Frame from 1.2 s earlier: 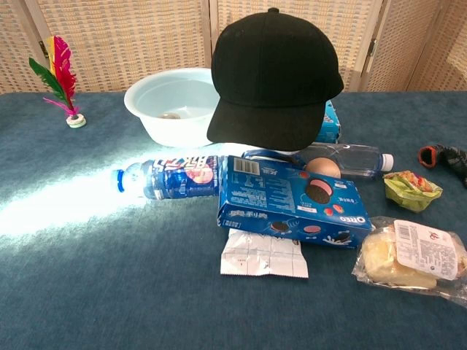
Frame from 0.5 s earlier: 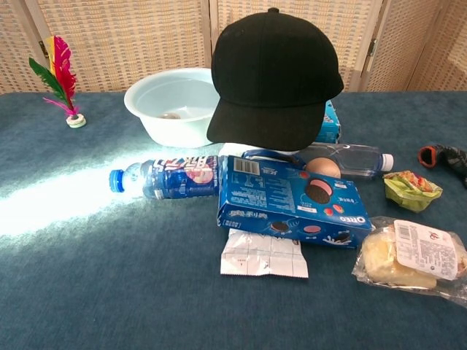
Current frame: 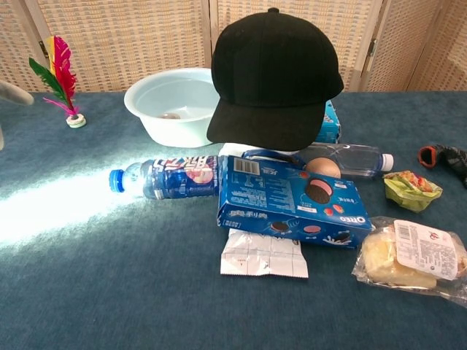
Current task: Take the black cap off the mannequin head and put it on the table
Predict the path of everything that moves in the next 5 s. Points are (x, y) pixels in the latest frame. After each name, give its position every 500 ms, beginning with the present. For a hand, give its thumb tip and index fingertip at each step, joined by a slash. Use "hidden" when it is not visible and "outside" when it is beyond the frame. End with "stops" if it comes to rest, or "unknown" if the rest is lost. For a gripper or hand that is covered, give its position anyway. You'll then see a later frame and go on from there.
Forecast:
black baseball cap: (275, 79) (275, 79) (275, 79) (275, 79) (275, 79) (275, 79) (275, 79) (273, 76) (269, 69) (267, 55) (262, 41)
five-fingered robot hand: (0, 159)/(32, 101) (79, 163)/(114, 129) (138, 155)/(167, 122) (181, 153)/(209, 120) (216, 153)/(243, 119) (244, 150)/(268, 114) (257, 146)/(276, 114) (257, 139)/(267, 114) (245, 121)/(252, 101) (238, 82)/(235, 72) (249, 28)/(237, 16)

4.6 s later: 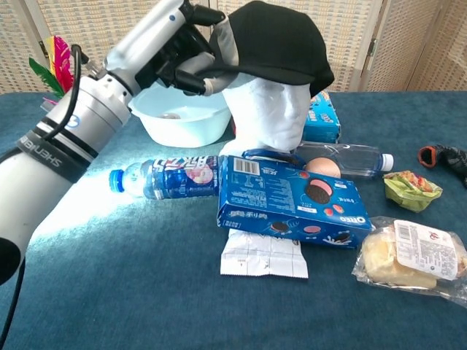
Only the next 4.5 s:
black baseball cap: (267, 52) (261, 39) (226, 29) (143, 33) (85, 68) (80, 107) (91, 126) (85, 142) (78, 151) (78, 151)
five-fingered robot hand: (237, 74)/(232, 66) (252, 16)/(238, 4) outside outside (34, 57)/(26, 44) (54, 96)/(47, 84) (72, 156)/(69, 142) (56, 191)/(60, 168) (35, 202)/(44, 173) outside

